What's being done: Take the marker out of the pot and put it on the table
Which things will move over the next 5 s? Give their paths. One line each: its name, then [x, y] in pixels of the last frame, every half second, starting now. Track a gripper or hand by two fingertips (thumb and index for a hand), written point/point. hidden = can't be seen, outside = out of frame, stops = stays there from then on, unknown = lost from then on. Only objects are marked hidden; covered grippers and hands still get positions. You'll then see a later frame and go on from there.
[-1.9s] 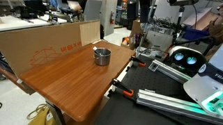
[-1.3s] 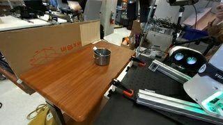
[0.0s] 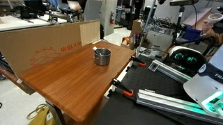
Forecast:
white marker with black cap: [100, 54] [100, 54] [100, 54] [100, 54] [100, 54] [100, 54] [100, 54] [100, 54] [100, 51] [100, 41] [109, 35]
human hand: [210, 22]/[204, 22] [207, 29]/[201, 29] [206, 35]/[199, 36] [204, 40]/[197, 42] [203, 44]/[197, 46] [203, 45]/[196, 48] [203, 46]/[196, 49] [203, 45]/[196, 47] [201, 39]/[194, 40] [198, 33]/[191, 33] [197, 37]/[190, 38]
gripper: [136, 19]/[129, 20] [126, 22]/[117, 24] [120, 30]/[111, 34] [114, 35]/[104, 39] [109, 41]/[99, 45] [106, 46]/[96, 51] [101, 50]/[95, 53] [99, 50]/[97, 52] [99, 50]/[97, 51] [98, 34]/[95, 34] [111, 20]/[108, 19]

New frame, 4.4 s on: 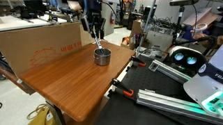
white marker with black cap: [98, 43] [107, 36] [116, 29] [115, 31] [112, 38] [111, 41] [110, 43] [109, 45] [109, 46] stops
human hand: [199, 32]/[191, 32] [197, 36]/[190, 37] [195, 41]/[189, 42] [195, 46]/[189, 47] [196, 49]/[190, 50] outside outside outside outside outside outside
gripper: [97, 38]/[94, 38] [109, 21]/[106, 20] [116, 23]/[113, 22] [115, 27]/[112, 26] [113, 35]/[110, 34] [111, 39]/[109, 38] [111, 40]/[108, 40] [109, 43]/[106, 43] [108, 44]/[104, 43] [110, 42]/[101, 40] [109, 40]/[99, 37]

